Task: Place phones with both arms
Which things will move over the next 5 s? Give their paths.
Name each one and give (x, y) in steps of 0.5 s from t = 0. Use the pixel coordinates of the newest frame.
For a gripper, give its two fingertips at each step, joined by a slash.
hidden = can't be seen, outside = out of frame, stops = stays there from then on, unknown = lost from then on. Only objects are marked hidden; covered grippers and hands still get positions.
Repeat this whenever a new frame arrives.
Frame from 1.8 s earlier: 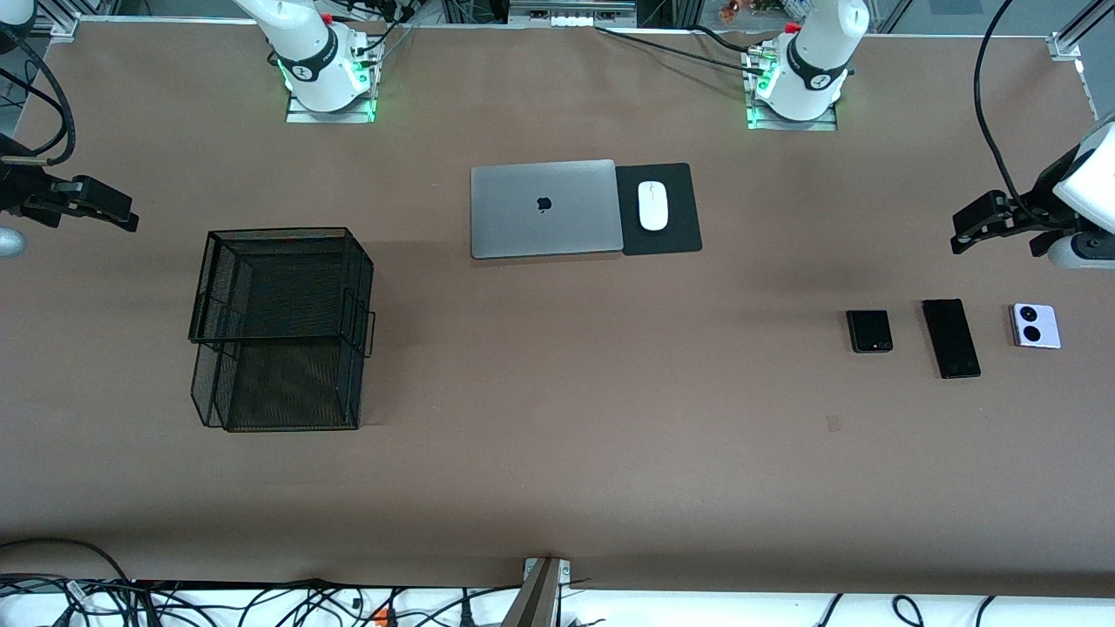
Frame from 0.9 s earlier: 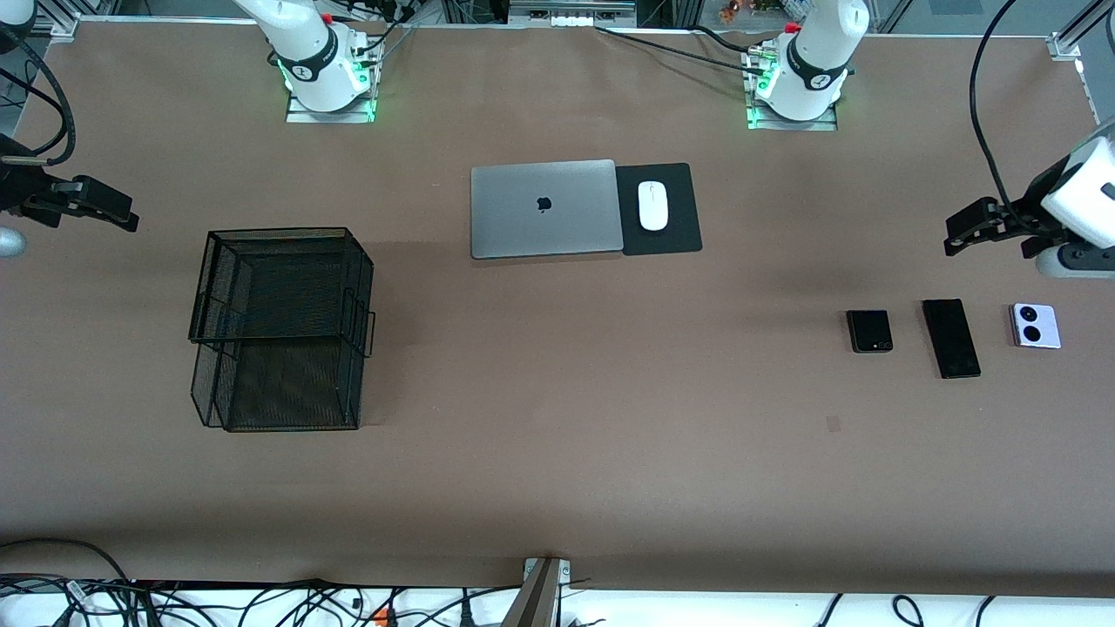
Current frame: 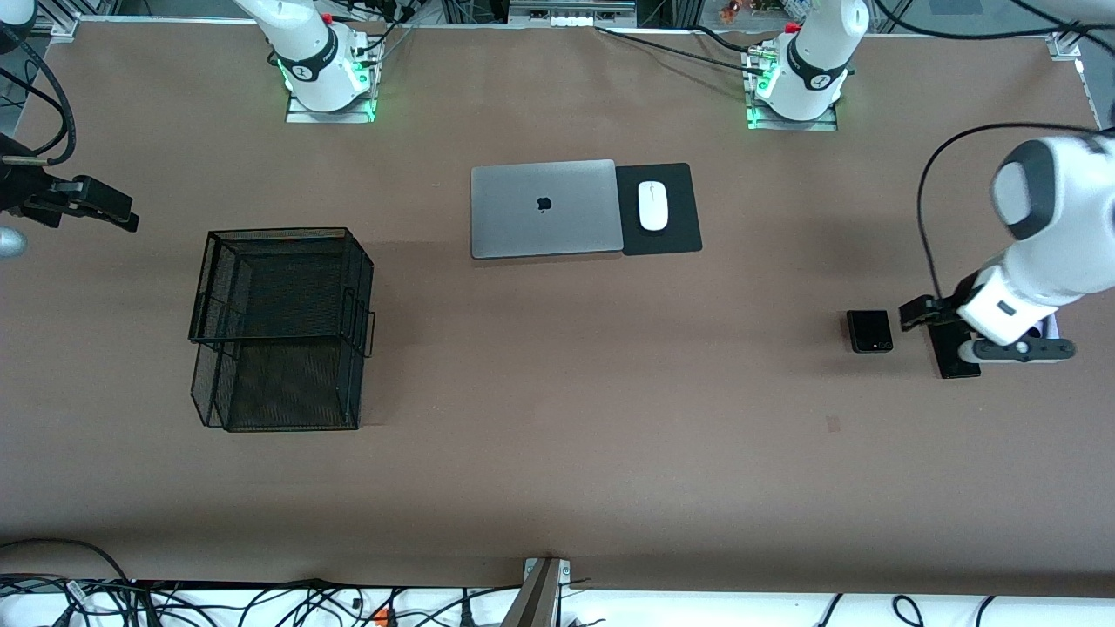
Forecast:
small square black phone: (869, 331) (869, 331) (869, 331) (869, 331) (869, 331) (869, 328) (872, 331) (790, 330) (711, 324) hidden hidden
robot's left gripper: (904, 326)/(960, 325) (880, 339)/(928, 340) (863, 342)/(908, 345) (852, 335)/(897, 338) (849, 328)/(892, 330) (852, 327)/(888, 328) (856, 323)/(893, 325) (783, 325)/(826, 326) (635, 321)/(676, 323) (572, 317)/(609, 317) (563, 316)/(602, 316)

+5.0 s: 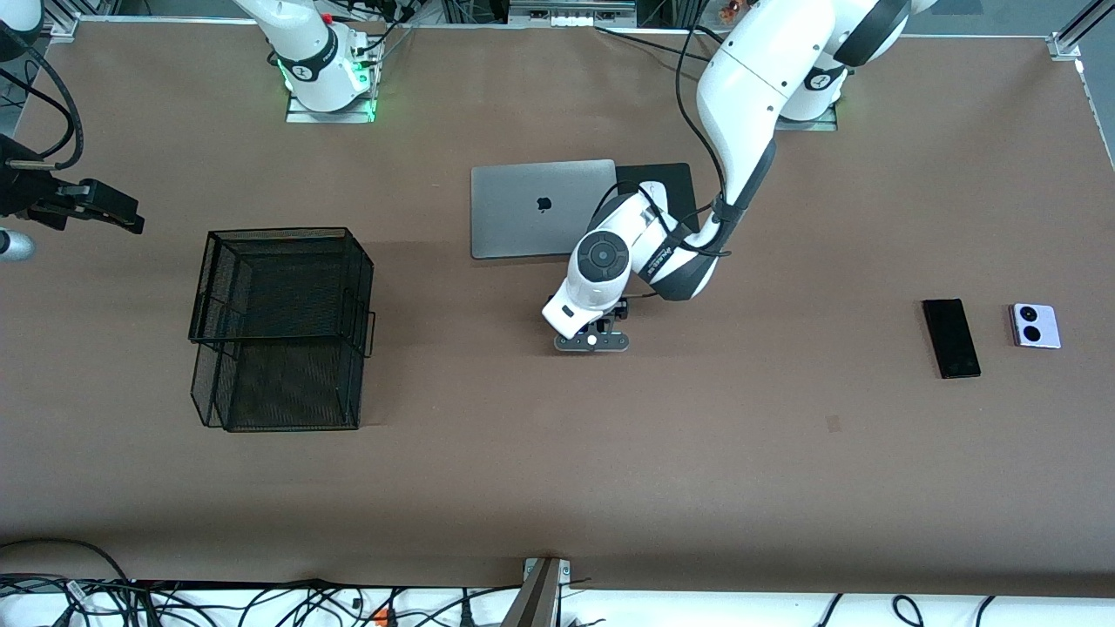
small square black phone: hidden (585, 322) (585, 322) (585, 322) (585, 322) (585, 322) (585, 322) (585, 322) (585, 322) (574, 319) (548, 313)
robot's left gripper: (562, 316)/(603, 316) (591, 319)/(640, 315) (767, 347)/(823, 331) (916, 369)/(972, 358) (949, 374)/(1001, 366) (938, 356)/(988, 353) (935, 342)/(980, 338) (926, 341)/(970, 337) stops
robot's right gripper: (67, 224)/(138, 228) (102, 240)/(170, 241) (222, 274)/(285, 276) (414, 277)/(471, 280) (538, 293)/(590, 291) (569, 302)/(616, 298) (561, 319)/(607, 318) (562, 323)/(607, 324) (562, 324)/(604, 326) (566, 326)/(603, 327) (550, 317)/(590, 320)

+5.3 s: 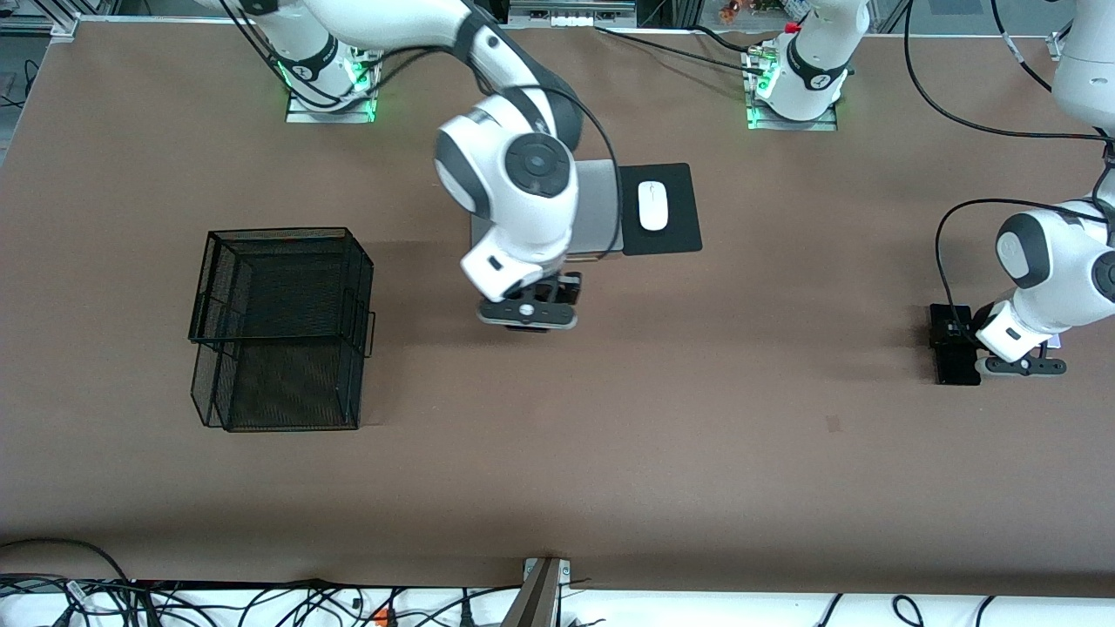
small square black phone: (531, 308) (398, 295) (266, 294) (234, 295) stops
long black smartphone: (953, 345) (946, 348) (852, 347) (729, 340) (610, 330) (580, 324) stops
robot's left gripper: (934, 343)/(971, 344) (930, 342)/(971, 348) (836, 346)/(879, 353) (686, 326)/(727, 330) (585, 327)/(622, 328) (559, 321)/(594, 321) (563, 326)/(608, 325) (685, 314)/(737, 305) (844, 329)/(898, 317) (954, 340)/(1011, 334) (1028, 341)/(1085, 348)
robot's right gripper: (504, 305)/(549, 310) (387, 291)/(439, 293) (229, 288)/(281, 286) (205, 300)/(250, 296) (216, 300)/(259, 297) (206, 299)/(257, 297) (180, 295)/(236, 291) (184, 291)/(245, 290) (327, 305)/(385, 310) (489, 317)/(542, 322) (556, 309)/(605, 311)

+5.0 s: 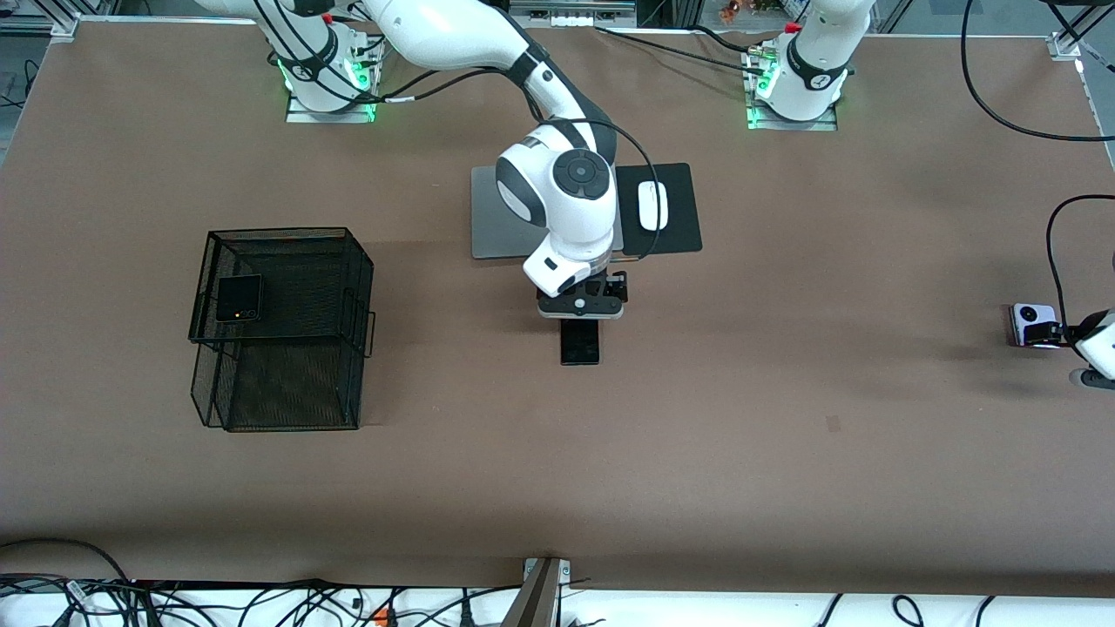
long black smartphone: (578, 326) (578, 326) (578, 326) (578, 326) (578, 326) (578, 325) (572, 318) (533, 308) (415, 302) (325, 295) (273, 286)
lilac flip phone: (1035, 326) (1035, 326) (1035, 326) (1035, 326) (1035, 326) (1035, 326) (1040, 329) (1049, 332) (1014, 337) (881, 341) (708, 342)
robot's left gripper: (1029, 340)/(1085, 348) (1013, 327)/(1061, 339) (1016, 327)/(1063, 336) (1020, 327)/(1067, 333) (1021, 325)/(1068, 331) (1011, 326)/(1056, 332) (1014, 327)/(1052, 332) (1027, 334)/(1069, 341) (1002, 332)/(1049, 339) (860, 354)/(906, 359) (688, 348)/(729, 343)
robot's right gripper: (556, 308)/(605, 310) (554, 309)/(600, 311) (552, 315)/(597, 317) (555, 315)/(599, 317) (562, 317)/(598, 318) (561, 317)/(598, 318) (557, 310)/(595, 312) (521, 293)/(566, 295) (388, 285)/(438, 287) (259, 275)/(308, 273) (250, 270)/(294, 268)

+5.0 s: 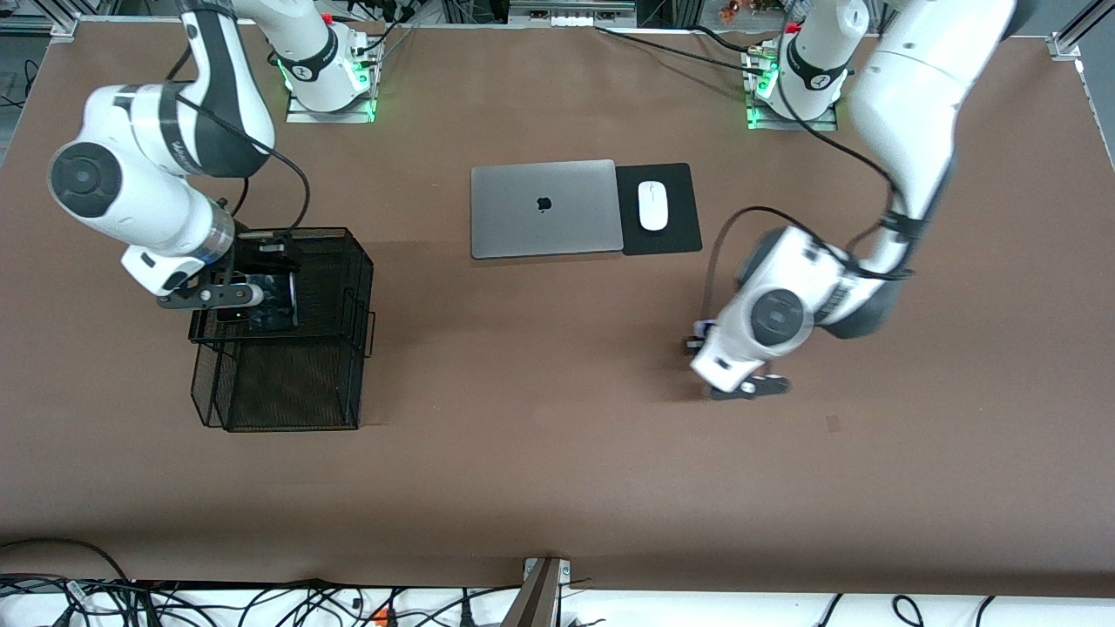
long black smartphone: (272, 286) (288, 284) (298, 289) stops
lilac flip phone: (716, 343) (620, 332) (592, 319) stops
robot's left gripper: (700, 348)/(741, 344) (596, 336)/(633, 332) (570, 320)/(608, 318) (563, 318)/(601, 316) (562, 325)/(606, 323) (665, 321)/(720, 317) (826, 323)/(888, 323) (901, 285)/(973, 288) (926, 283)/(1002, 283) (952, 261)/(1027, 257) (953, 251)/(1027, 253)
robot's right gripper: (248, 271)/(292, 268) (264, 269)/(306, 266) (276, 277)/(317, 276) (275, 277)/(324, 276) (270, 274)/(321, 271) (239, 267)/(298, 263) (326, 285)/(386, 284) (492, 315)/(546, 314) (555, 315)/(604, 316) (559, 319)/(606, 318) (558, 326)/(603, 323)

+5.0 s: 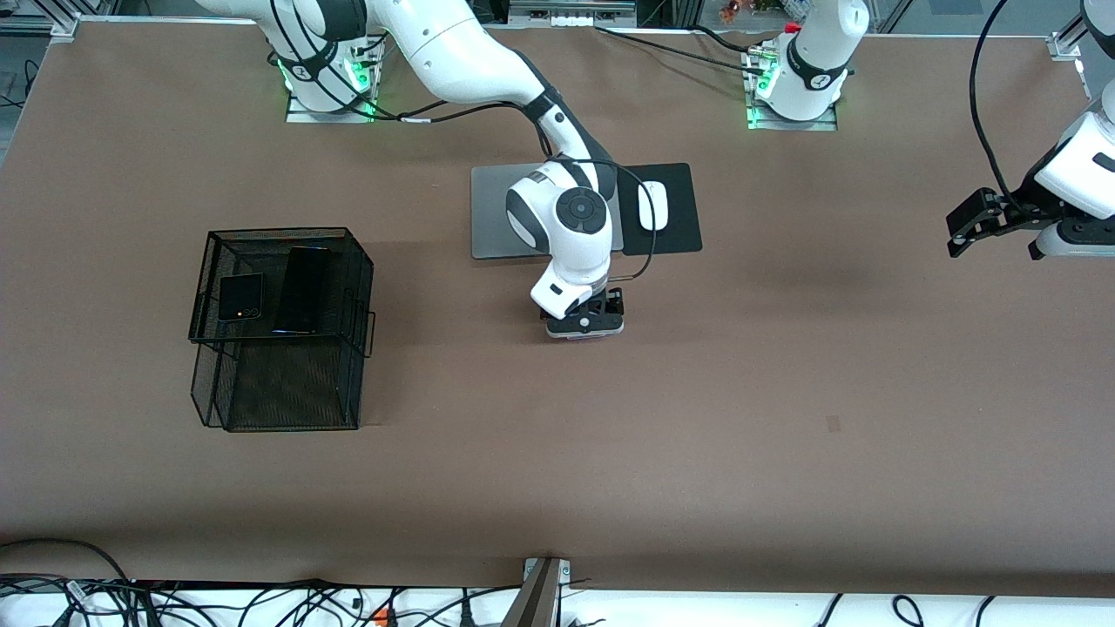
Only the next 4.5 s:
lilac flip phone: (584, 317) (584, 317) (588, 317) (580, 313) (520, 288) (395, 323) (255, 374) (224, 407) (269, 414) (280, 402)
robot's left gripper: (952, 251)/(1027, 253) (941, 249)/(1015, 252) (933, 246)/(1007, 250) stops
robot's right gripper: (558, 326)/(603, 323) (564, 318)/(609, 315) (568, 320)/(606, 317) (561, 314)/(602, 313) (506, 278)/(556, 281) (341, 307)/(397, 307) (161, 353)/(216, 350) (209, 413)/(259, 411) (250, 414)/(295, 413) (260, 399)/(302, 399)

